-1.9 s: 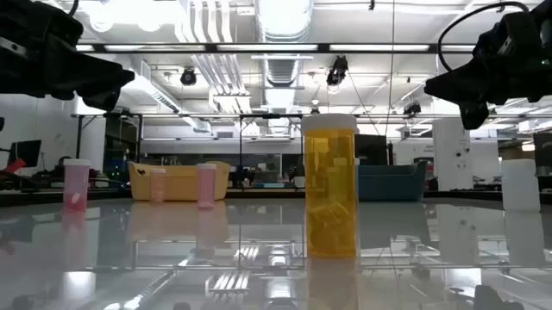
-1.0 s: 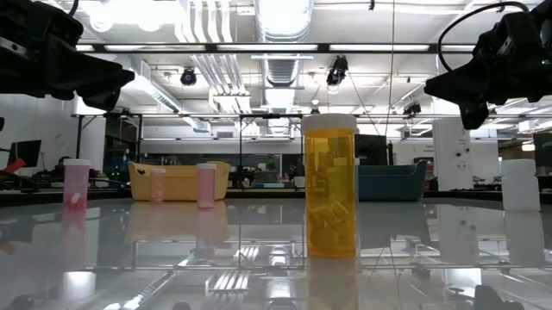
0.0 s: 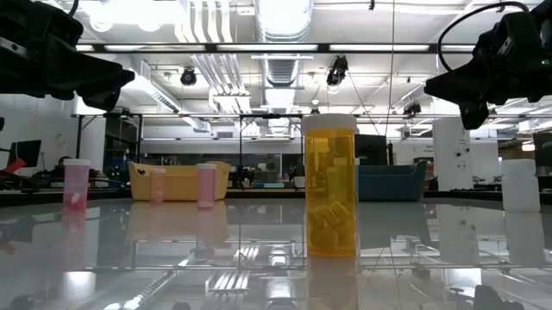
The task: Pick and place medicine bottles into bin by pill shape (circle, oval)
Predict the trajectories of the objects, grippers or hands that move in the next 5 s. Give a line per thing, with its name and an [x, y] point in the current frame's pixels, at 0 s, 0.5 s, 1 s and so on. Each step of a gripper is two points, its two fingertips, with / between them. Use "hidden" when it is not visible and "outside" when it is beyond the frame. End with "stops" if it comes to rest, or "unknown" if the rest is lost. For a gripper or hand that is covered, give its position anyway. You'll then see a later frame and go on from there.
robot's left gripper: [131, 85]/[120, 80] [131, 85]/[120, 80] [131, 85]/[120, 80] [131, 85]/[120, 80] [130, 85]/[120, 80] [131, 85]/[120, 80] [134, 32]/[125, 22] [128, 4]/outside outside outside outside
robot's right gripper: [427, 103]/[426, 107] [427, 103]/[426, 107] [427, 103]/[426, 107] [427, 103]/[426, 107] [427, 103]/[426, 107] [427, 101]/[425, 104] [426, 100]/[425, 104] [423, 82]/[422, 85] [426, 38]/[424, 42] [429, 20]/[427, 24] [413, 16]/[412, 20]

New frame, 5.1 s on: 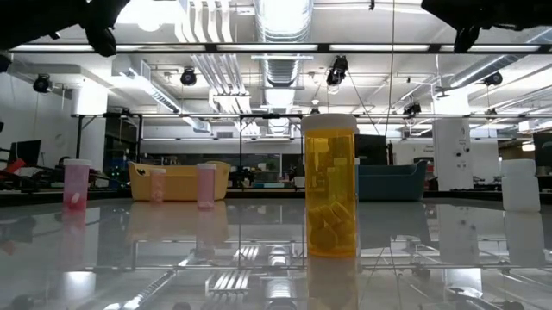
robot's right gripper: [408, 18]/[407, 22] [391, 28]/[390, 31] [385, 27]/[383, 31] [364, 16]/[362, 21] [388, 66]/[386, 70] [376, 92]/[373, 94] [363, 99]/[360, 101] [352, 109]/[346, 116] [343, 121]/[333, 127] [348, 176]/[339, 171] [347, 182]/[342, 178]

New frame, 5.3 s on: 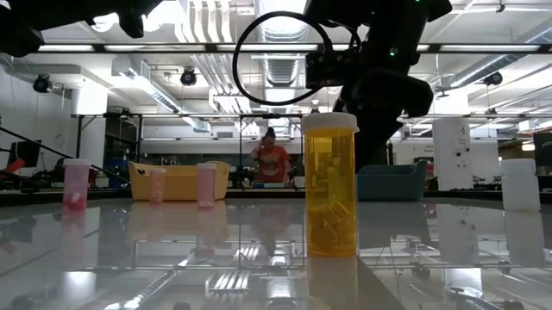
green pill bottle with white cap: [344, 184] [343, 161] [341, 138] [342, 104] [353, 103] [362, 113] [362, 126] hidden hidden hidden hidden
robot's right gripper: [347, 181]/[343, 178] [347, 180]/[344, 178] [342, 143]/[339, 143] [339, 90]/[339, 92] [351, 97]/[353, 99] [362, 111]/[365, 112] [357, 119]/[361, 120] [347, 138]/[351, 138] [344, 162]/[347, 161] [343, 171]/[348, 169] [341, 168]/[348, 166]

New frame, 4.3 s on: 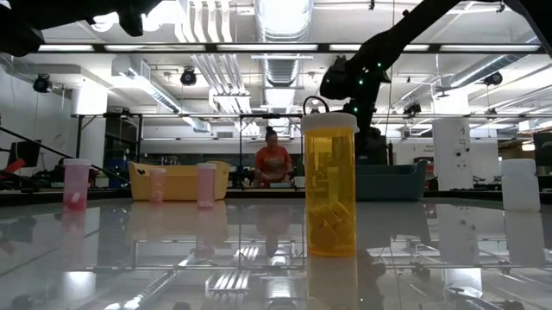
robot's left gripper: outside outside outside outside outside [202, 7]/outside outside outside [253, 31]/[257, 20] [242, 70]/[244, 60] [238, 80]/[239, 72]
robot's right gripper: [344, 168]/[347, 167] [342, 170]/[347, 169] [338, 149]/[346, 149] [344, 103]/[351, 106] [350, 59]/[352, 69] [370, 23]/[364, 36] outside/[385, 3] outside outside outside outside

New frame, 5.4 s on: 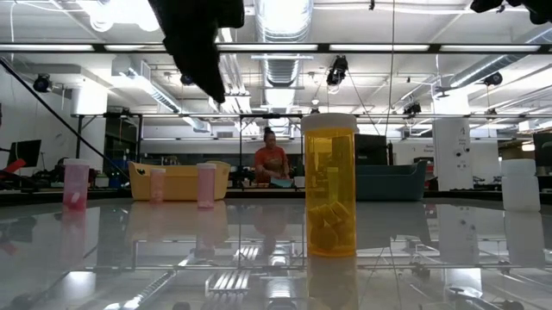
pink pill bottle with white cap: [206, 186] [206, 186] [206, 186] [206, 186] [207, 186] [207, 185] [210, 157] [204, 130] [196, 148] [188, 167] [183, 180]
robot's left gripper: [220, 99]/[218, 90] [212, 133]/[210, 130] [208, 160]/[207, 160] [207, 170]/[206, 171] [214, 171]/[213, 172] [209, 167]/[208, 168] [219, 131]/[219, 129] [189, 126]/[194, 125] [183, 165]/[189, 166] [183, 170]/[189, 171] [180, 174]/[187, 175]

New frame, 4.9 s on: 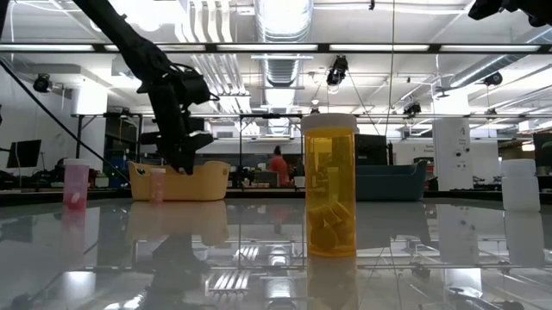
robot's left gripper: [181, 172]/[188, 173] [177, 173]/[187, 175] [179, 149]/[189, 149] [205, 95]/[213, 91] [234, 53]/[236, 44] [244, 30]/[239, 28] [242, 50]/[241, 51] [243, 44]/[243, 41] [242, 45]/[243, 40] [242, 46]/[243, 42] [242, 51]/[242, 45]
robot's right gripper: outside outside outside outside outside/[430, 6] [414, 5]/[405, 28] [406, 49]/[410, 70] [472, 99]/[489, 111] [499, 78]/[519, 87] [511, 111]/[536, 116] [521, 158]/[546, 158]

